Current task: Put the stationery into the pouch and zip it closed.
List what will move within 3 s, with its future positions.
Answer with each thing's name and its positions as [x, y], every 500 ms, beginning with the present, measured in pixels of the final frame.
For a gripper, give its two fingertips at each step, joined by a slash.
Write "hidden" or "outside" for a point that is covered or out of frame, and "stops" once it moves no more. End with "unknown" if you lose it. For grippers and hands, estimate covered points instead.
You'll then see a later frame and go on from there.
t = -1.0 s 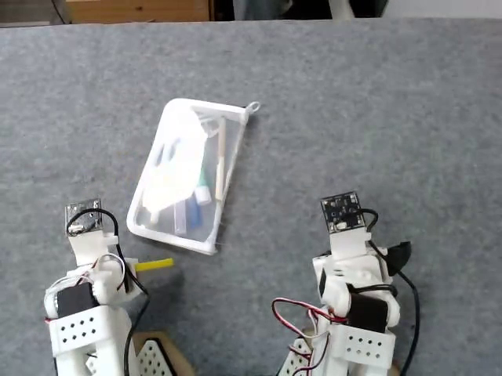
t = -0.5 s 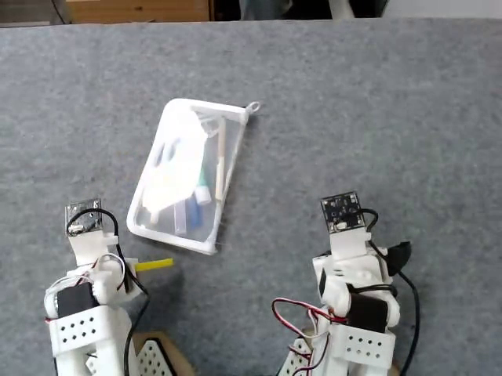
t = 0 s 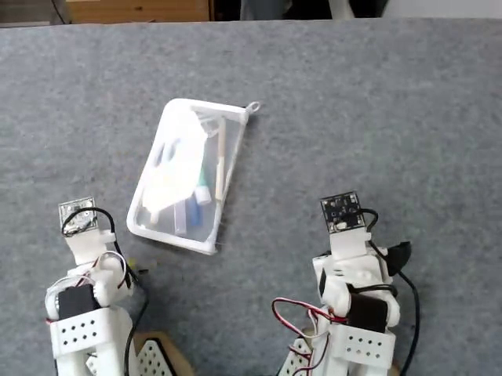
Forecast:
left gripper: [133, 262]/[108, 273] [112, 271]/[108, 273] stops
right gripper: [409, 243]/[342, 258] [399, 237]/[336, 258] [378, 239]/[334, 259] [347, 252]/[335, 261] [339, 258]/[335, 260] stops

